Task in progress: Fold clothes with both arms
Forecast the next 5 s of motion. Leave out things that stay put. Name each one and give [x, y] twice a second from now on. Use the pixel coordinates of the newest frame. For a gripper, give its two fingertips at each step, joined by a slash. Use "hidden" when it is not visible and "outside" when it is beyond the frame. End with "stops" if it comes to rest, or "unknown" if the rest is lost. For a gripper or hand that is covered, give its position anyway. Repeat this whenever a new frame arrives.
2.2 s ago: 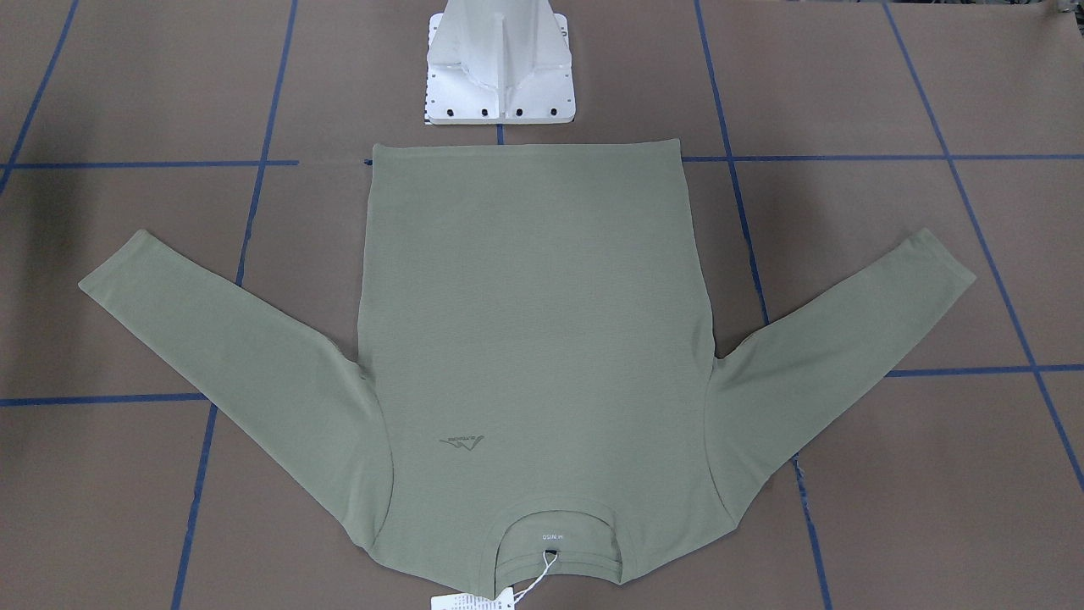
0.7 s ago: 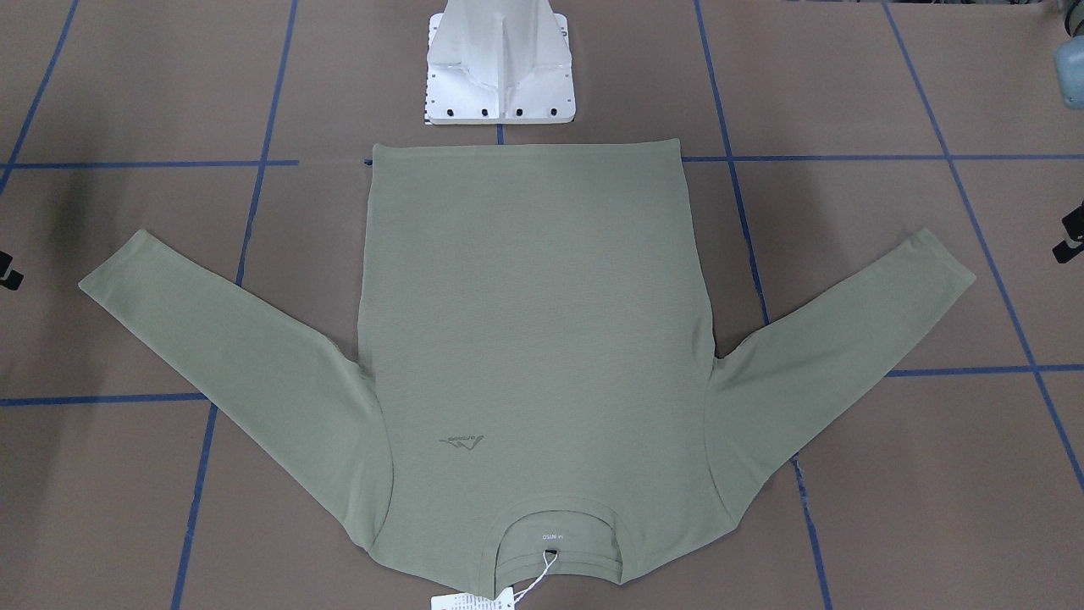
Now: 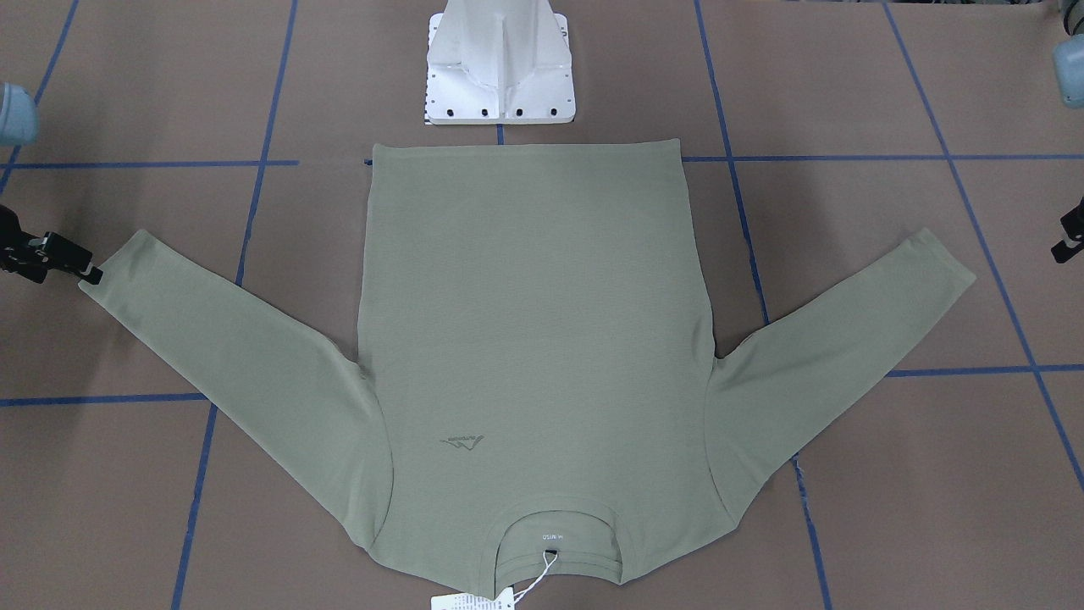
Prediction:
green long-sleeve shirt: [534, 364] [534, 364] [534, 364] [534, 364] [541, 365] [560, 366] [576, 368] [580, 366] stops
robot's left gripper: outside/[1057, 259] outside/[1057, 259] outside/[1057, 258] outside/[1057, 258] outside/[1057, 257] outside/[1058, 258] outside/[1057, 258] outside/[1046, 260] [1048, 276]/[982, 261] [1020, 274]/[962, 260] [1029, 272]/[976, 260]
robot's right gripper: [99, 279]/[48, 278] [119, 280]/[75, 278] [111, 287]/[79, 284] [99, 285]/[97, 285] [142, 281]/[141, 281] [325, 282]/[324, 282] [553, 284]/[551, 284] [672, 286]/[670, 286] [699, 304]/[676, 301] [691, 296]/[629, 287] [535, 310]/[480, 296]

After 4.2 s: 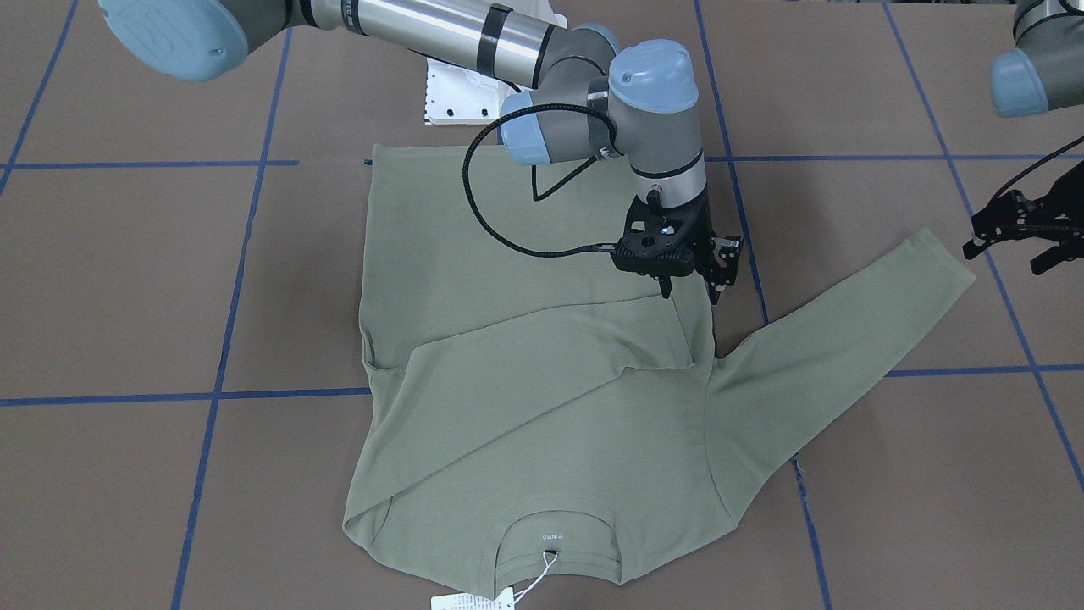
robot's left gripper: [1030, 271]/[968, 256] [1025, 279]/[967, 265] [1026, 267]/[975, 257] [1005, 253]/[960, 244] [1008, 266]/[965, 261] [990, 282]/[950, 277] [979, 282]/[946, 278] [978, 280]/[946, 276] [974, 280]/[948, 276] [961, 279]/[955, 278] [941, 272]/[939, 272]
robot's right gripper: [711, 302]/[671, 297] [643, 297]/[582, 286] [463, 317]/[410, 302] [284, 327]/[231, 315] [214, 324]/[160, 315] [212, 323]/[157, 313] [211, 321]/[156, 312] stops

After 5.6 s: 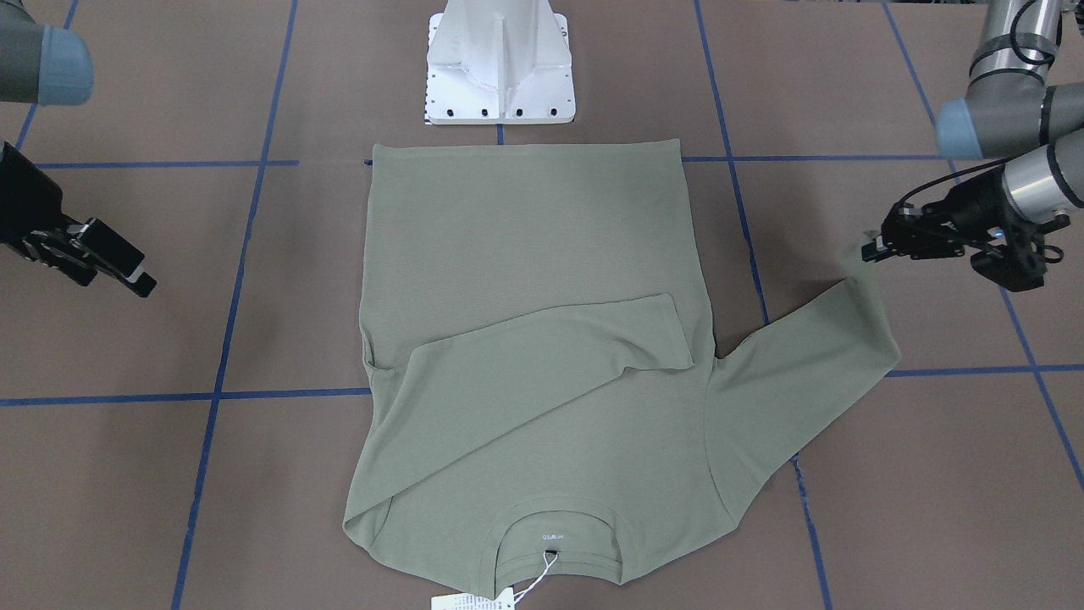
green long-sleeve shirt: [574, 364] [553, 364] [545, 363] [539, 362] stops
robot's left gripper: [862, 259]/[861, 258] [607, 275]/[606, 275] [398, 281]/[396, 281] [386, 285]/[359, 287] [470, 284]/[413, 287] [592, 257]/[540, 254] [648, 217]/[600, 213] [661, 214]/[613, 211] stops
robot's right gripper: [150, 292]/[96, 283] [69, 284]/[11, 275] [40, 277]/outside [40, 278]/outside [78, 281]/[21, 270] [243, 255]/[194, 237] [376, 178]/[337, 161] [402, 146]/[366, 130] [394, 154]/[366, 140] [386, 158]/[366, 147] [380, 152]/[379, 151]

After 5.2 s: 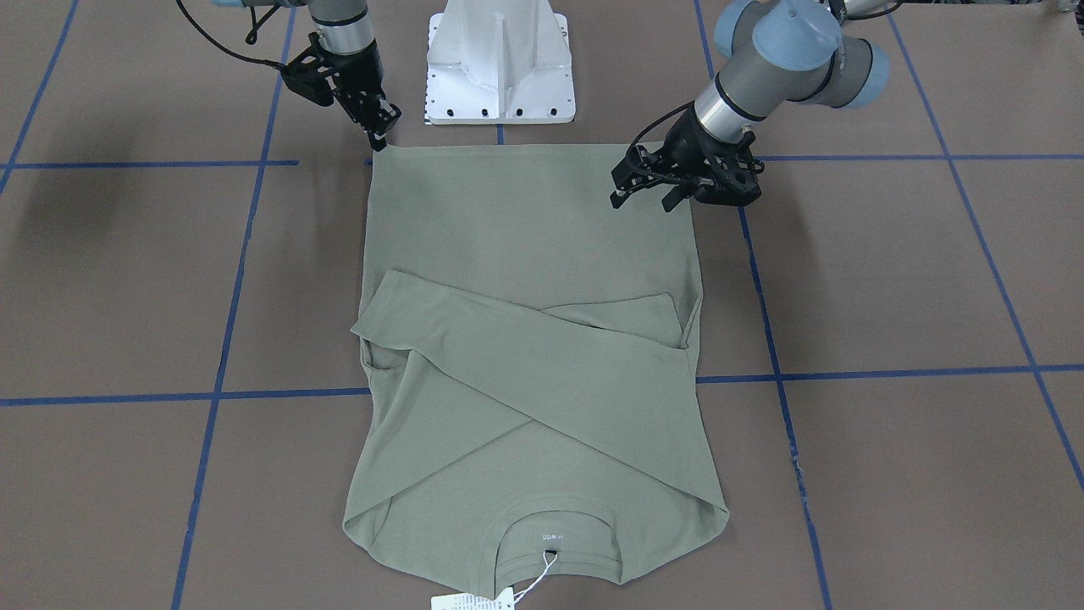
green long-sleeve shirt: [535, 361] [535, 360] [535, 359] [535, 358] [535, 358] [535, 355] [532, 346] [530, 336] [529, 334] [532, 361] [534, 388]
robot's left gripper: [662, 209]/[615, 205] [681, 191]/[636, 191] [678, 156]/[637, 164] [677, 145]/[639, 155] [687, 143]/[653, 153] [678, 146]/[659, 152] [658, 129]/[657, 130] [629, 77]/[628, 77] [630, 82]/[629, 82] [641, 155]/[639, 155] [685, 243]/[683, 243]
robot's right gripper: [381, 150]/[380, 149] [376, 139]/[376, 139] [374, 130]/[374, 130] [375, 129]/[374, 129] [375, 130]/[375, 129] [375, 130]/[374, 129] [370, 127]/[369, 127] [361, 106]/[361, 106] [348, 107]/[347, 107] [344, 171]/[344, 171] [321, 275]/[320, 274]

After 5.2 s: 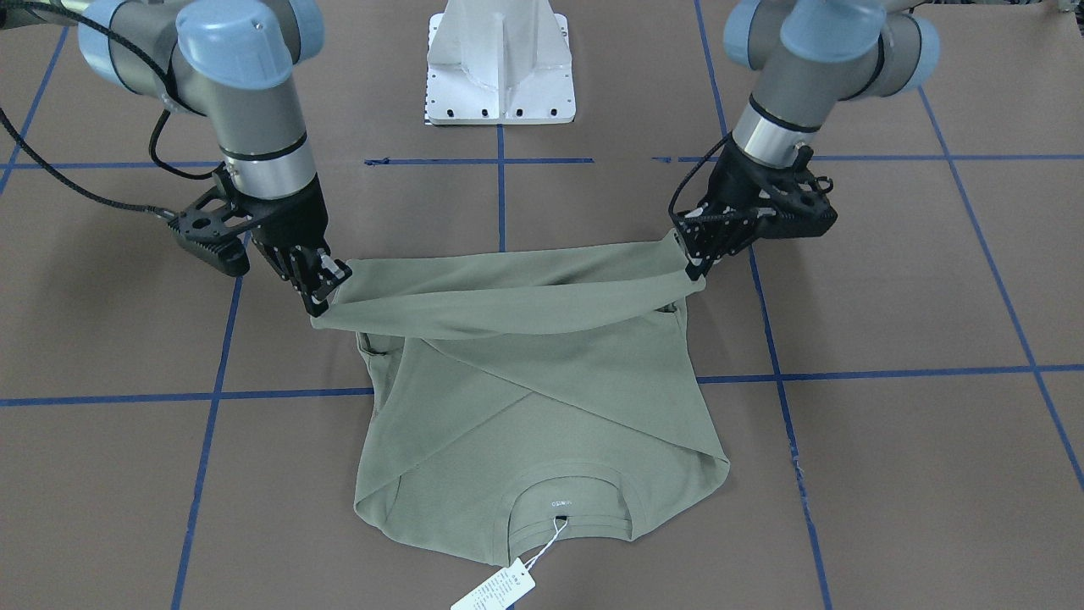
robot's left gripper: [693, 276]/[691, 276] [729, 371]/[728, 371] [739, 414]/[737, 414] [743, 430]/[741, 430] [766, 444]/[764, 444] [774, 446]/[763, 449] [785, 440]/[754, 447] [774, 419]/[745, 423] [772, 414]/[744, 417] [775, 413]/[748, 417] [778, 408]/[751, 412]
robot's right gripper: [320, 311]/[319, 310] [333, 415]/[332, 414] [334, 472]/[333, 472] [330, 488]/[329, 487] [333, 483]/[333, 482] [345, 487]/[329, 477] [348, 439]/[316, 420] [338, 353]/[310, 330] [355, 334]/[328, 310] [372, 331]/[346, 309] [374, 330]/[356, 315]

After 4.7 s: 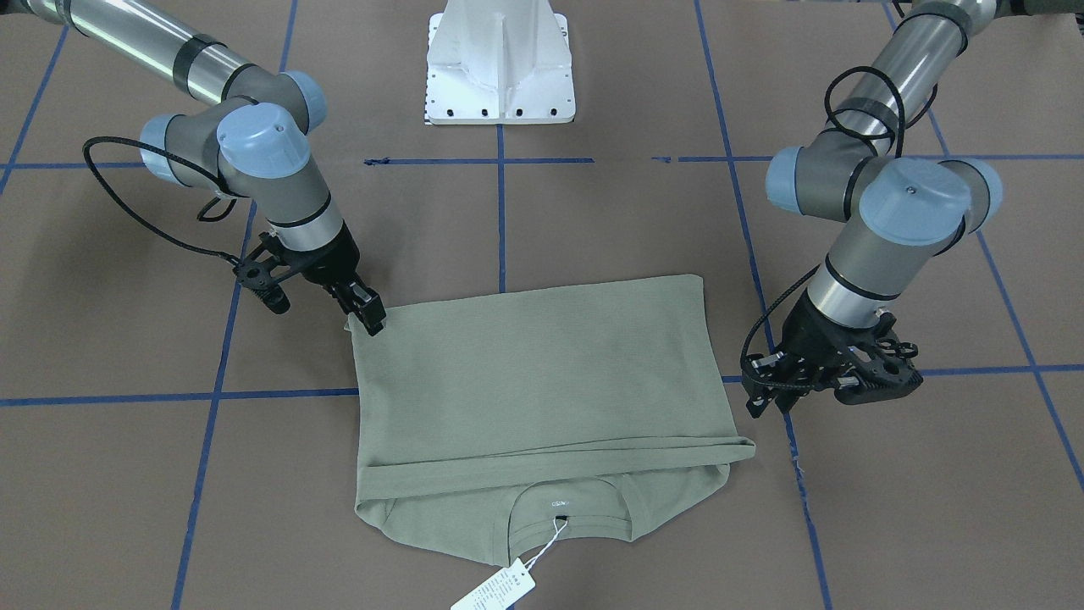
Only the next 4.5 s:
green long-sleeve shirt: [539, 415] [539, 414] [518, 393] [485, 360] [454, 309] [423, 257] [405, 227] stops
robot's left gripper: [778, 410]/[751, 414] [778, 407]/[751, 411] [774, 405]/[747, 408] [705, 350]/[679, 348] [664, 275]/[627, 267] [651, 248]/[601, 245] [603, 208]/[560, 214] [594, 213]/[558, 221] [589, 216]/[565, 221] [581, 224]/[580, 224]
robot's right gripper: [376, 332]/[353, 312] [370, 321]/[364, 317] [354, 286]/[351, 284] [332, 182]/[330, 180] [336, 104]/[334, 102] [343, 69]/[340, 67] [345, 96]/[320, 79] [343, 159]/[313, 133] [345, 170]/[315, 144] [345, 170]/[316, 144]

